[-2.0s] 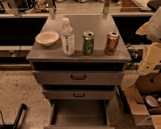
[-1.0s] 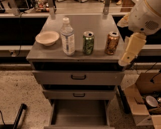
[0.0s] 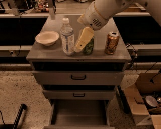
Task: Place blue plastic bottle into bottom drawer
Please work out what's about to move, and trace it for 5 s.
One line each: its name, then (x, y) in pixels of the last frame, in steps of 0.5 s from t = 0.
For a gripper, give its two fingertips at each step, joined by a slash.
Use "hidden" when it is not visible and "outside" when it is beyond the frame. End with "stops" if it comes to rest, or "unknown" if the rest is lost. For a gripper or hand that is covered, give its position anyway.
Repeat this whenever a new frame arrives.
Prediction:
clear plastic bottle with blue label: (68, 38) (68, 38) (68, 38) (68, 38) (68, 38) (67, 36) (66, 34) (65, 30) (62, 36) (70, 51) (71, 57)
cream two-finger gripper: (76, 51)/(78, 21) (73, 49)/(76, 20) (69, 47)/(73, 20) (63, 46)/(69, 26) (58, 43)/(65, 27) (59, 38)/(65, 26) (59, 33)/(64, 24) (58, 29)/(64, 20) (56, 35)/(61, 24) (63, 50)/(69, 38) (65, 56)/(70, 44)

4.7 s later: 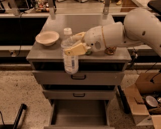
clear plastic bottle with blue label: (70, 52) (71, 59) (80, 76) (89, 81) (94, 94) (96, 107) (92, 105) (89, 104) (87, 106) (87, 109) (87, 115)
cream two-finger gripper: (63, 52)/(69, 39) (66, 59)/(71, 46) (76, 78)/(80, 63) (86, 85)/(90, 68) (91, 99)/(94, 82) (94, 111)/(95, 95) (91, 109)/(92, 95) (87, 108)/(88, 95) (87, 110)/(87, 98) (86, 113)/(86, 101) (86, 118)/(86, 107)

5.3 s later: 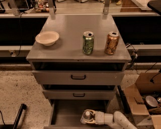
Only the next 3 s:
clear plastic bottle with blue label: (86, 117) (84, 117) (84, 117) (83, 117) (83, 118) (83, 120) (83, 120)
cream two-finger gripper: (85, 121)/(85, 111) (83, 121)/(83, 110) (81, 121)/(82, 110) (81, 121)/(81, 111) (81, 123)/(81, 111) (82, 128)/(83, 107) (83, 128)/(85, 105)

